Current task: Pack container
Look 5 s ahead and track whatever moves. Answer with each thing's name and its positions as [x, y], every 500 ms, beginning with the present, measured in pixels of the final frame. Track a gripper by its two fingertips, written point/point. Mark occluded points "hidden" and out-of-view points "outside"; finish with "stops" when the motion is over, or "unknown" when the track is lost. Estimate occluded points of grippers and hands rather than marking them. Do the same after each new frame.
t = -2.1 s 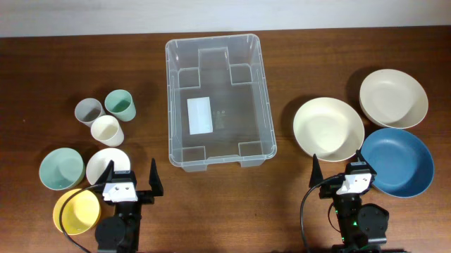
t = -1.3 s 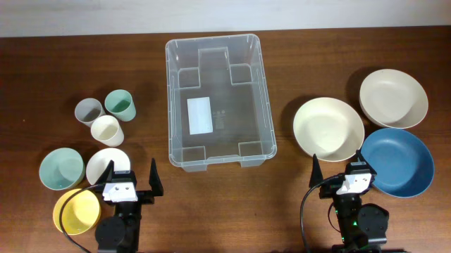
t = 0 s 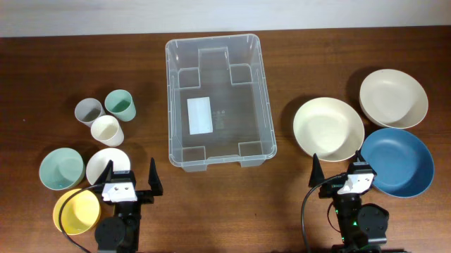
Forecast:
large blue bowl: [397, 162] [397, 162] [397, 162] [397, 162] [397, 162] [397, 162] [397, 162] [391, 159] [390, 153] [349, 136] [301, 116]
large cream bowl: [328, 129] [328, 129] [328, 129] [328, 129] [328, 129] [328, 129] [328, 129] [322, 127] stops
robot's left gripper: [113, 161]/[152, 159] [110, 161]/[150, 159] [99, 150]/[143, 146] [99, 143]/[143, 140] stops
robot's right gripper: [316, 155]/[353, 153] [329, 155]/[365, 161] [335, 139]/[375, 148] [379, 142]/[407, 172] [418, 171]/[424, 207] [398, 172]/[402, 204] [393, 181]/[395, 197] [393, 189]/[394, 191] [390, 186]/[390, 186] [393, 157]/[393, 157] [346, 114]/[346, 114]

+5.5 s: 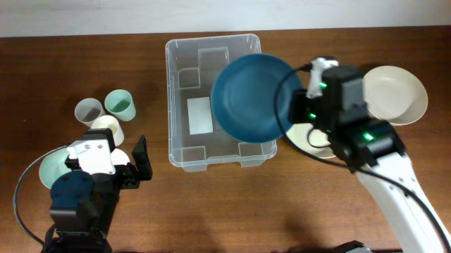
large blue bowl: [256, 98] [237, 87] [220, 79] [221, 93] [221, 103] stops
robot's right gripper: [294, 93]/[294, 93] [262, 58]/[262, 58] [249, 77]/[249, 77] [240, 77]/[247, 78] [249, 54]/[269, 55] [353, 68]/[371, 80] [375, 83]/[397, 97] [353, 118]/[373, 131] [337, 127]/[355, 143] [334, 136]/[348, 154] [334, 147]/[338, 153]

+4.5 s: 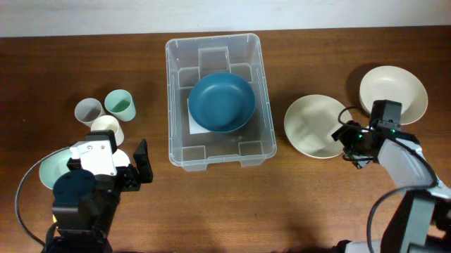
large cream bowl: [319, 126] [319, 126] [319, 118] [306, 84] [257, 62] [219, 87] [219, 97] [216, 100] stops
robot's right gripper: [334, 136]/[348, 154] [334, 147]/[338, 153] [333, 148]/[333, 148] [352, 93]/[352, 93] [281, 67]/[281, 67] [244, 84]/[244, 84] [242, 84]/[250, 84] [291, 41]/[314, 43] [349, 73]/[375, 76] [360, 91]/[384, 95] [355, 97]/[379, 101]

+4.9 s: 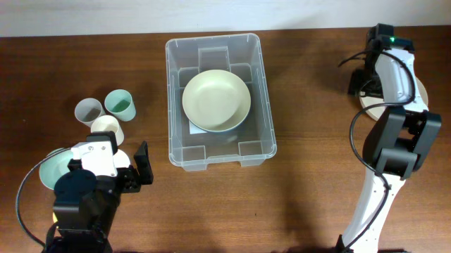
large beige bowl: [393, 96] [393, 96] [393, 96] [397, 98] [395, 105] [361, 73] [264, 41] [237, 71] [216, 96] stops
robot's right gripper: [356, 96]/[380, 100] [355, 97]/[375, 100] [354, 102]/[372, 105] [361, 104]/[365, 105] [360, 107]/[361, 107] [329, 54]/[330, 54] [216, 81]/[216, 81] [198, 113]/[201, 109] [210, 130]/[213, 125] [216, 138]/[218, 137] [224, 139]/[225, 138]

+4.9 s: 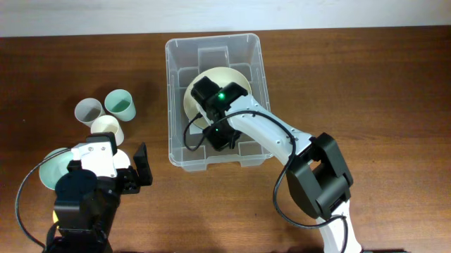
large beige bowl: [218, 98] [216, 93] [214, 87] stops
green cup: [121, 105] [121, 105] [121, 105] [121, 105] [121, 105] [121, 105] [121, 105] [121, 106] [122, 103] [123, 98] [124, 94]
robot's left gripper: [100, 149]/[143, 146] [100, 149]/[143, 146] [100, 149]/[143, 146] [99, 149]/[143, 146] [99, 138]/[142, 132] [80, 77]/[121, 67] [109, 95]/[142, 88] [119, 107]/[150, 101] [130, 104]/[144, 101] [136, 103]/[139, 102] [137, 89]/[137, 89]
robot's right gripper: [223, 142]/[224, 141] [227, 124]/[228, 123] [221, 129]/[222, 128] [278, 60]/[319, 57] [353, 92]/[391, 111] [339, 152]/[376, 169] stops

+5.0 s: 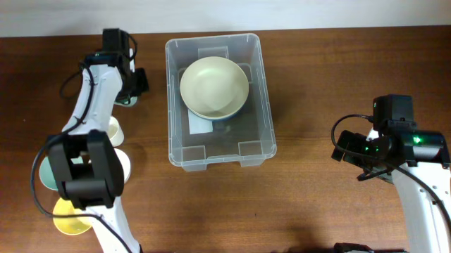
green cup: [124, 94] [177, 107] [230, 120] [240, 129] [239, 136] [238, 138] stops
robot's left gripper: [137, 89]/[137, 89] [209, 70]/[210, 70] [251, 118]/[252, 118] [252, 131]/[253, 131] [254, 136]/[263, 135] [253, 136]/[264, 135] [232, 124]/[249, 122] [133, 96]/[157, 86] [96, 123]/[116, 110] [112, 134]/[123, 127] [120, 130]/[120, 130]

